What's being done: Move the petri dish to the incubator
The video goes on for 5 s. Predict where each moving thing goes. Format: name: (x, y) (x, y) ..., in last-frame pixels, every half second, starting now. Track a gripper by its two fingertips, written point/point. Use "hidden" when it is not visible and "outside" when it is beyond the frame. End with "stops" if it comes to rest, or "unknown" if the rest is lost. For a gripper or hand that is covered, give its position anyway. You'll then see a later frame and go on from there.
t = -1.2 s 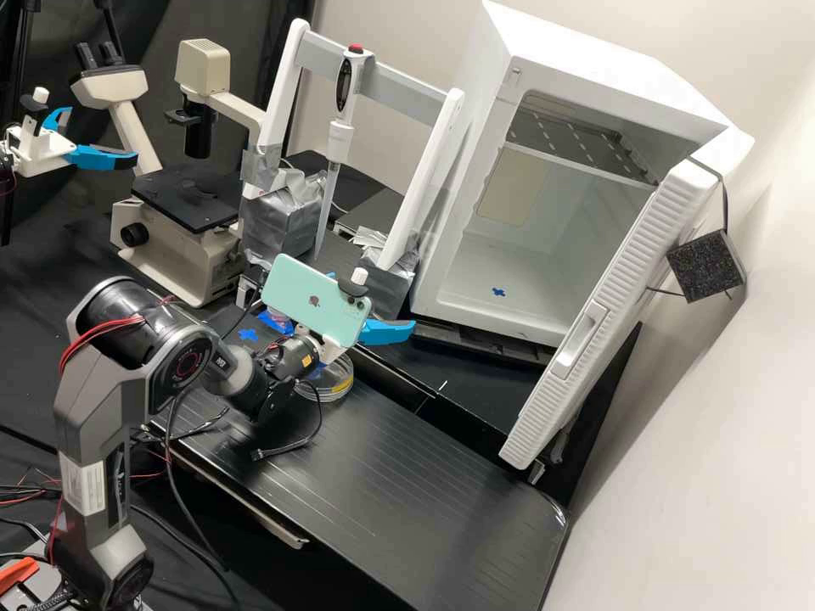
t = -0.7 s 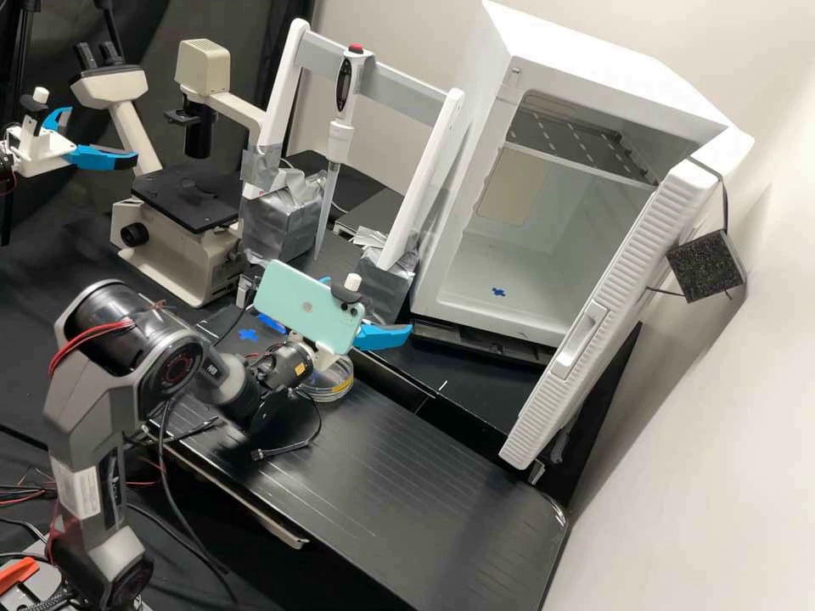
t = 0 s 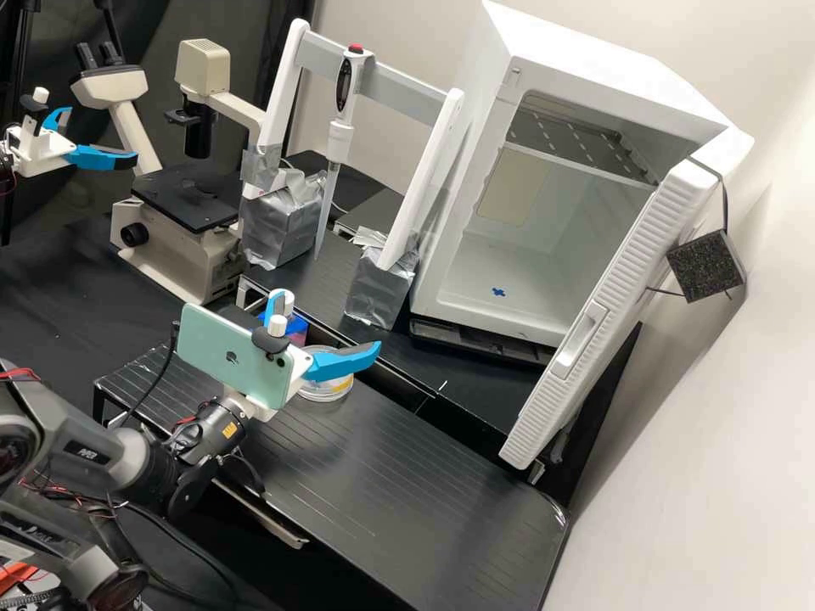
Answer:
clear petri dish: (323, 373) (323, 373) (323, 373) (323, 373) (324, 373) (333, 373) (349, 373) (384, 367) (457, 320) (517, 280) (503, 281)
robot's right gripper: (375, 351)/(282, 300) (373, 378)/(280, 330) (368, 396)/(275, 349) (365, 386)/(294, 346) (367, 385)/(296, 345) (367, 385)/(296, 345) (376, 387)/(305, 344) (428, 395)/(366, 337) (535, 336)/(476, 280) (558, 299)/(501, 252) (540, 297)/(482, 258)

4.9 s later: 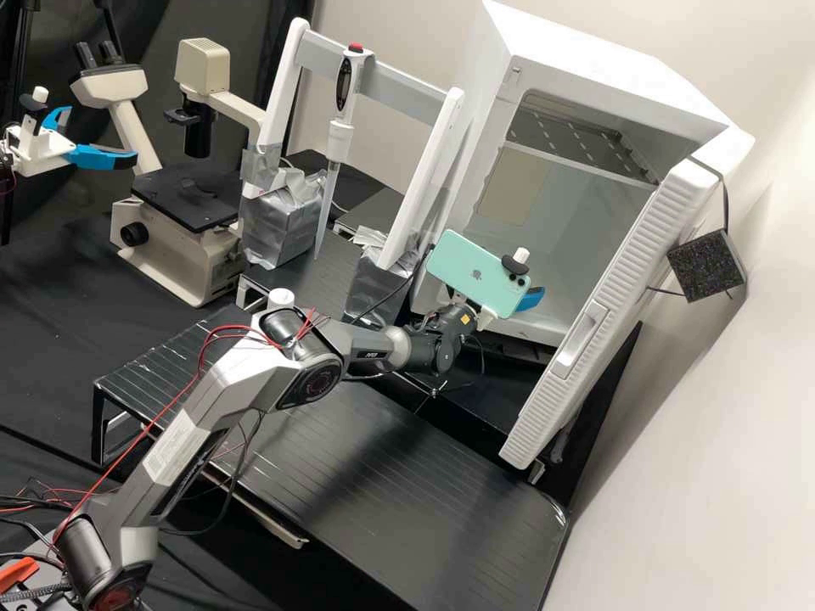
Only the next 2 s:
robot's right gripper: (544, 293)/(486, 252) (543, 307)/(473, 259) (542, 308)/(469, 262) (533, 317)/(456, 269) (530, 346)/(453, 290)

